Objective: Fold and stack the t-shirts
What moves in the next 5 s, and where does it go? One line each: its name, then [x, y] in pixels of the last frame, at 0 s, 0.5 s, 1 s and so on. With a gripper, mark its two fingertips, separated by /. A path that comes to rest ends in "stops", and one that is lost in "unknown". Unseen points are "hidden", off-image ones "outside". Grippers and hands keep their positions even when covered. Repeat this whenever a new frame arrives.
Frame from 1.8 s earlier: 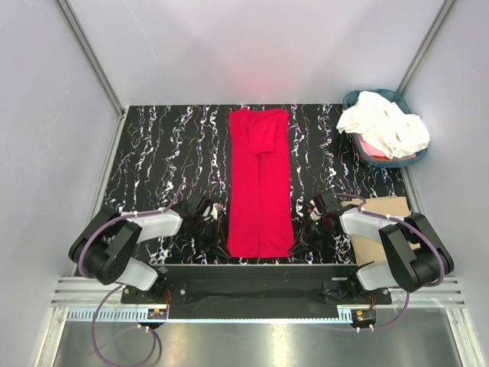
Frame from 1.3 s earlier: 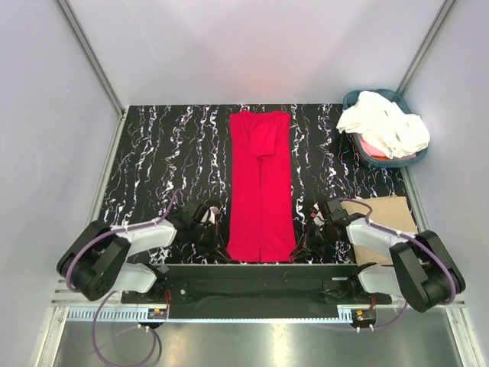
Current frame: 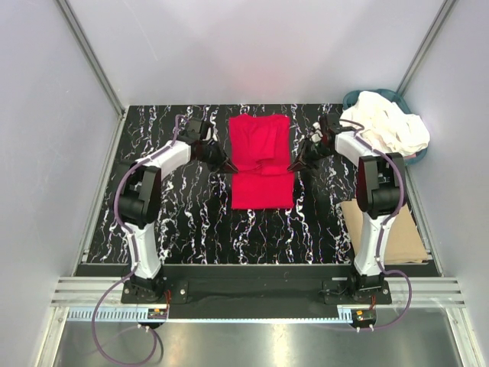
robot's left gripper: [237, 171]/[237, 171] [235, 169]/[235, 169] [227, 167]/[235, 161] [241, 173]/[248, 170] [241, 175]/[247, 171] [238, 150]/[244, 145] [251, 190]/[256, 187] [240, 207]/[244, 205] [233, 214]/[238, 212] [245, 177]/[249, 175] [242, 173]/[246, 170]
robot's right gripper: [289, 171]/[289, 171] [286, 166]/[286, 166] [288, 162]/[292, 166] [287, 173]/[291, 175] [270, 174]/[274, 175] [265, 137]/[271, 138] [278, 179]/[281, 180] [287, 198]/[289, 199] [290, 209]/[295, 212] [282, 174]/[284, 176] [287, 168]/[290, 172]

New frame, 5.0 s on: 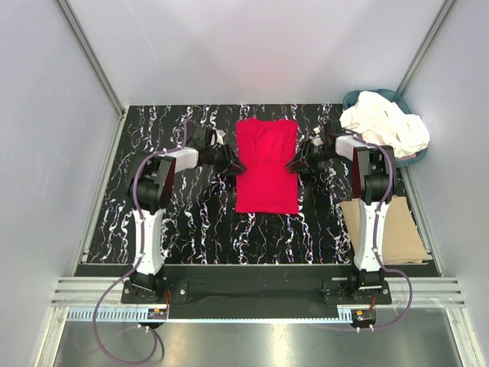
red t-shirt: [267, 167] [267, 167] [267, 169] [268, 171] [268, 171] [268, 171] [268, 173] [270, 184] [269, 202] [270, 213] [269, 205]
robot's left gripper: [242, 173]/[246, 170] [248, 188]/[253, 185] [245, 208]/[250, 205] [231, 217]/[240, 211] [243, 224]/[247, 215] [243, 220]/[246, 211] [244, 217]/[244, 217] [243, 226]/[243, 226] [241, 244]/[241, 244] [243, 251]/[243, 251] [235, 205]/[235, 205]
robot's right gripper: [287, 168]/[290, 172] [283, 184]/[286, 186] [268, 209]/[269, 209] [289, 211]/[300, 220] [295, 213]/[299, 221] [299, 210]/[301, 216] [301, 214]/[301, 214] [304, 227]/[304, 227] [308, 246]/[308, 246] [312, 253]/[312, 253] [304, 209]/[304, 209]

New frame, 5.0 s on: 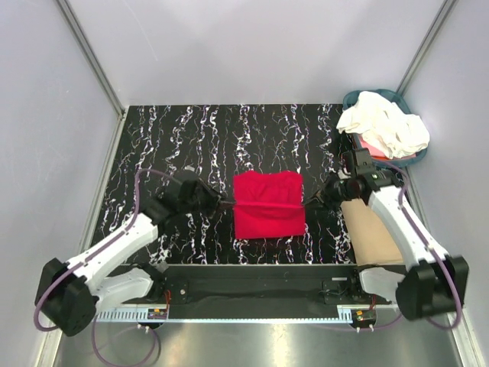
red t-shirt: [269, 205] [269, 199] [269, 194] [264, 188] [264, 188] [264, 188] [264, 189] stops
robot's left gripper: [234, 202]/[234, 202] [237, 177]/[237, 177] [238, 169]/[238, 169] [226, 167]/[234, 159] [245, 165]/[250, 161] [244, 174]/[250, 169] [252, 194]/[257, 191] [243, 200]/[249, 197] [237, 214]/[243, 210] [230, 207]/[236, 203] [230, 222]/[238, 214]
robot's right gripper: [303, 206]/[303, 206] [299, 178]/[299, 178] [299, 171]/[299, 171] [301, 161]/[307, 169] [284, 159]/[286, 161] [287, 164]/[288, 165] [266, 181]/[268, 183] [286, 199]/[288, 201] [277, 212]/[279, 214] [263, 208]/[266, 210] [258, 204]/[268, 210]

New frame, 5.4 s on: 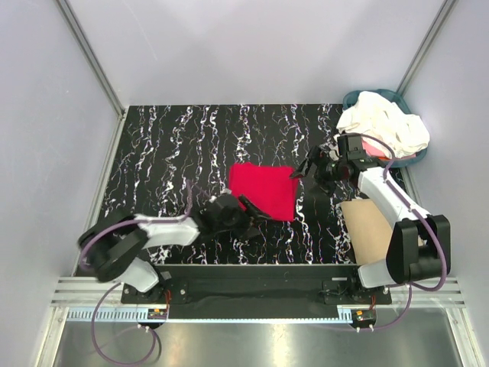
red t-shirt: [262, 192] [262, 192] [262, 192] [261, 190] [261, 189] [262, 189] [263, 190] [260, 195] [280, 201] [310, 199] [339, 198]
robot's left gripper: [260, 230]/[269, 216] [282, 223]/[288, 211] [285, 224]/[289, 212] [282, 214]/[282, 213] [280, 206]/[280, 206] [280, 208]/[280, 208] [279, 207]/[279, 207] [279, 214]/[279, 214] [267, 240]/[276, 232] [241, 231]/[251, 228] [236, 229]/[246, 228]
robot's right gripper: [291, 178]/[307, 191] [305, 167]/[325, 177] [303, 174]/[323, 183] [296, 179]/[315, 188] [286, 183]/[300, 194] [284, 189]/[296, 201] [282, 182]/[290, 194] [283, 186]/[283, 186] [309, 189]/[309, 189] [354, 199]/[354, 199] [383, 188]/[383, 188]

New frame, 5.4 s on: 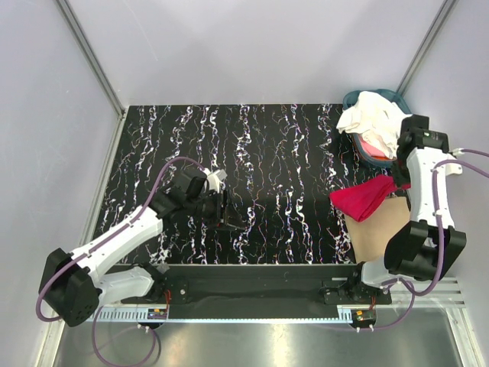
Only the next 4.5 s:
red t-shirt: [365, 196] [372, 199] [377, 203] [377, 210] [377, 217] [379, 219] [381, 221] stops
robot's left gripper: [235, 228]/[245, 226] [236, 227]/[245, 224] [237, 227]/[246, 225] [238, 227]/[247, 224] [239, 228]/[248, 225] [240, 228]/[249, 225] [241, 228]/[250, 224] [236, 233]/[244, 229] [220, 242]/[224, 236] [226, 238]/[224, 232]
robot's right gripper: [399, 185]/[399, 185] [410, 192]/[410, 192] [414, 201]/[414, 201] [413, 214]/[413, 214] [411, 230]/[411, 230] [411, 237]/[411, 237] [412, 238]/[414, 242] [394, 175]/[405, 187] [268, 226]/[284, 231] [276, 238]/[285, 247]

